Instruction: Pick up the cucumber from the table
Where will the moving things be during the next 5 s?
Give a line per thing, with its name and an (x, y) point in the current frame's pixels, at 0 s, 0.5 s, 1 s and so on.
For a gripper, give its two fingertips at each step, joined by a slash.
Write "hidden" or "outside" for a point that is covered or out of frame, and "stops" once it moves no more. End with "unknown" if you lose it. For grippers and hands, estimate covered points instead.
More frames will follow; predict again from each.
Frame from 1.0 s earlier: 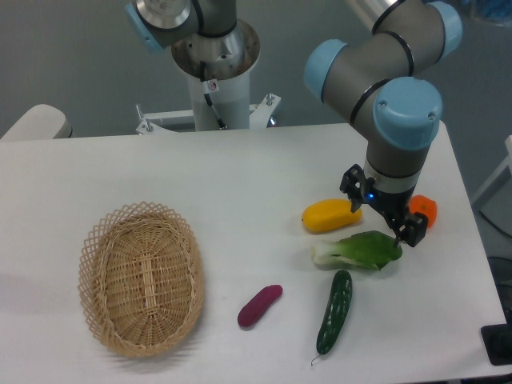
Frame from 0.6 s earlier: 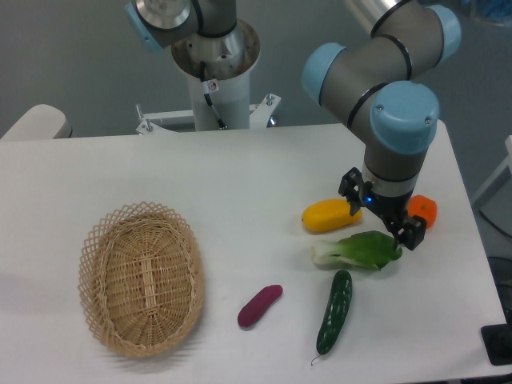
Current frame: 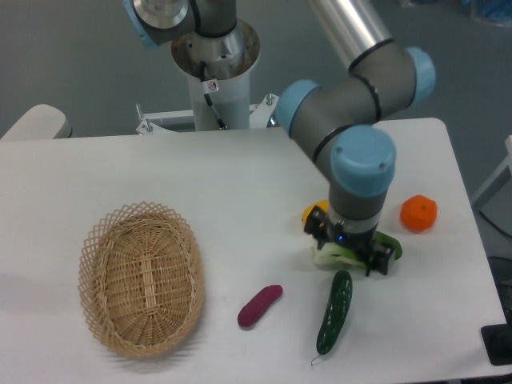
dark green cucumber: (335, 312) (335, 312) (335, 312) (335, 312) (335, 312) (335, 312) (335, 312) (334, 310) (336, 310) (320, 291) (314, 265)
gripper: (368, 269)/(324, 245) (354, 299)/(309, 284) (359, 319)/(314, 304) (353, 317)/(312, 298) (355, 318)/(314, 299) (356, 316)/(316, 298) (353, 315)/(318, 299) (344, 313)/(327, 304) (349, 311)/(333, 304) (324, 292)/(308, 283) (326, 261)/(310, 251)

